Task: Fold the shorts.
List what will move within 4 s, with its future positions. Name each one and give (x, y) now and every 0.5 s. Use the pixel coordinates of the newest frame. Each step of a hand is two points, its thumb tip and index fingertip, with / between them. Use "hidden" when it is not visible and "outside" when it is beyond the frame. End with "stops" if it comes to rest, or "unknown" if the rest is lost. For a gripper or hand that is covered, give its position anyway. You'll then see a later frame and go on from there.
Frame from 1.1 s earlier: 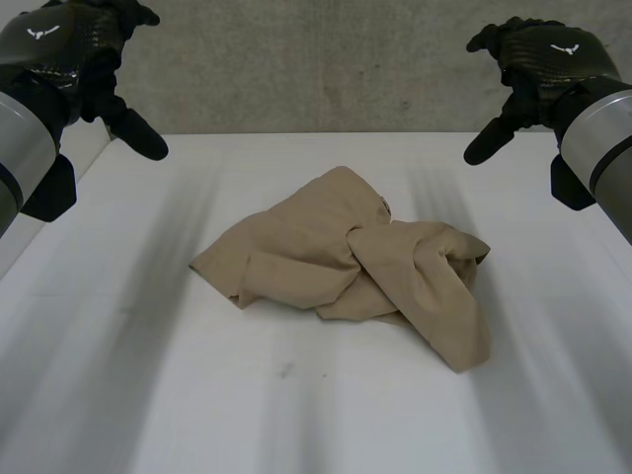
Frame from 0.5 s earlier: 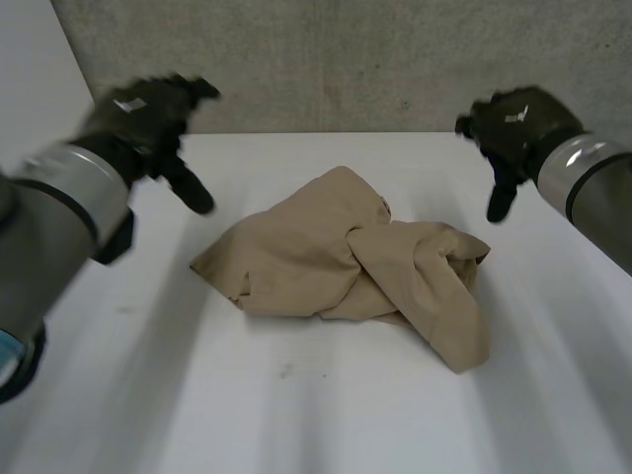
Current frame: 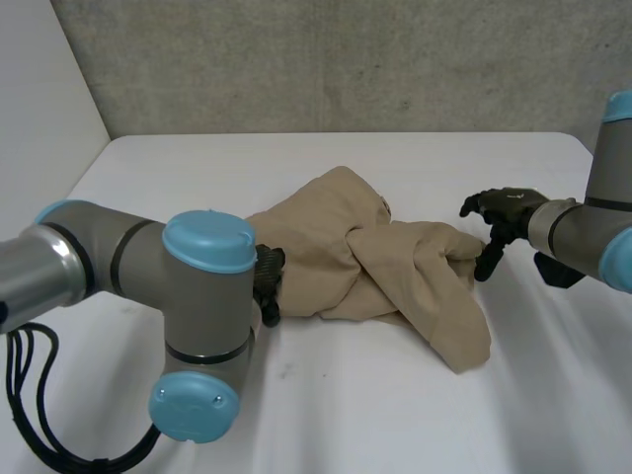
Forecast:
tan shorts: (354, 264) (326, 258) (284, 252) (282, 261) (279, 257) (288, 253) (305, 192) (308, 137) (314, 226)
left black robot hand: (273, 322)/(282, 257) (223, 232)/(226, 195) (194, 218)/(193, 159) (222, 332)/(214, 238) (268, 341)/(262, 264) (233, 245)/(235, 207) (217, 220)/(236, 181) outside (258, 287)/(266, 259)
right black robot hand: (480, 277)/(462, 213) (414, 258)/(406, 222) (361, 235)/(347, 200) (355, 256)/(340, 220) (366, 257)/(349, 221) (389, 203)/(368, 164) (412, 189)/(387, 157) outside (403, 276)/(386, 245)

